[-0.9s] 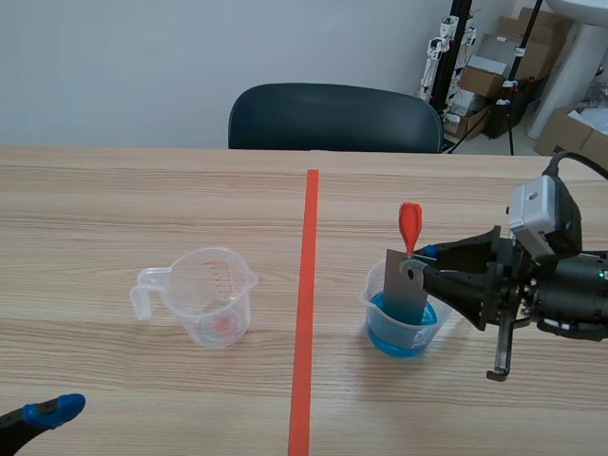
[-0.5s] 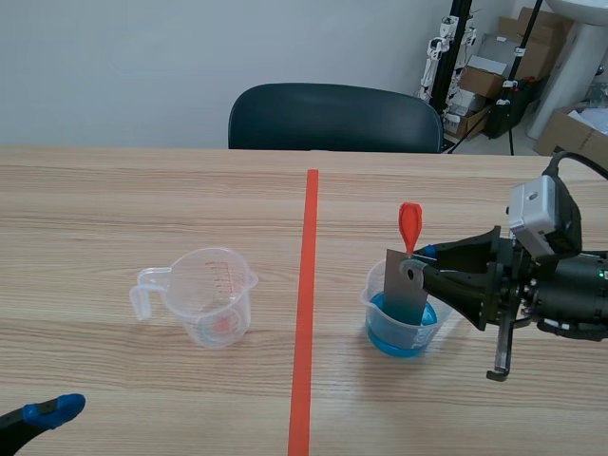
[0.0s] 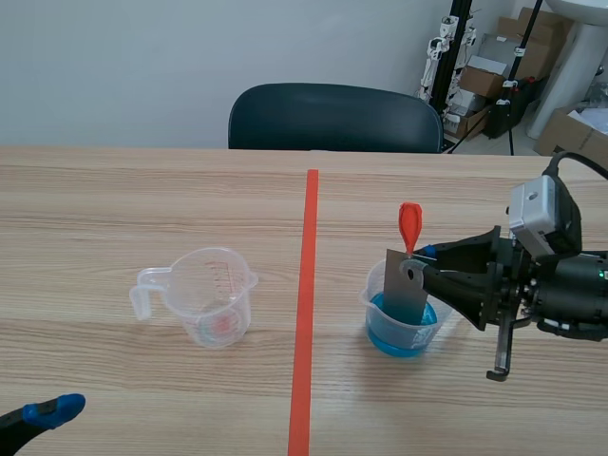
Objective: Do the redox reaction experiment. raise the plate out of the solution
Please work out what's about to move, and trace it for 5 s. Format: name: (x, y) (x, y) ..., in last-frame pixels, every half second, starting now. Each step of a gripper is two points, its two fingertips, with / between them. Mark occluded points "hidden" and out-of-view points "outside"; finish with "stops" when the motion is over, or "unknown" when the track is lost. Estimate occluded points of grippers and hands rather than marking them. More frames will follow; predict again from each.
metal plate with orange handle: (406, 277) (406, 273) (414, 265) (419, 239) (422, 200) (421, 170) (418, 147) (426, 122) (431, 103) stops
robot's left gripper: (79, 418)/outside (79, 418)/outside (18, 445)/outside outside outside outside outside (121, 228)/(121, 228) (207, 180)/(207, 180) (277, 178)/(277, 178) (305, 190)/(305, 190)
robot's right gripper: (413, 259)/(413, 258) (414, 256)/(414, 255) (421, 248)/(421, 247) (421, 219)/(421, 219) (434, 164)/(435, 163) (425, 132)/(425, 131) (429, 110)/(429, 110) (448, 78)/(448, 77) (454, 53)/(454, 52) stops

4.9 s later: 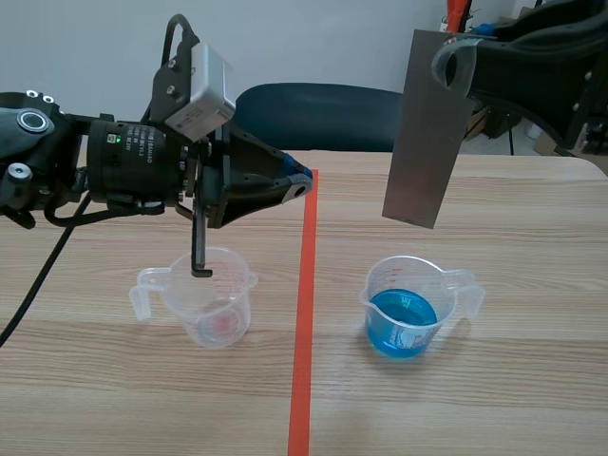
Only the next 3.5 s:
robot's left gripper: (305, 184)/(305, 184) (316, 223)/(316, 223) (325, 235)/(325, 235) stops

